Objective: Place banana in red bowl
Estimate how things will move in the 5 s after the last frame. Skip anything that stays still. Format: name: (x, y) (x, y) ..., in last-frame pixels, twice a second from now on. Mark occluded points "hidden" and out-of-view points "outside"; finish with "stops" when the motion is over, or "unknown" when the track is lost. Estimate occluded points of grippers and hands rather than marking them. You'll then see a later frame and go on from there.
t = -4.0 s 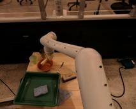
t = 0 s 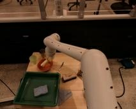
yellow banana: (45, 63) (45, 64) (46, 66) stops

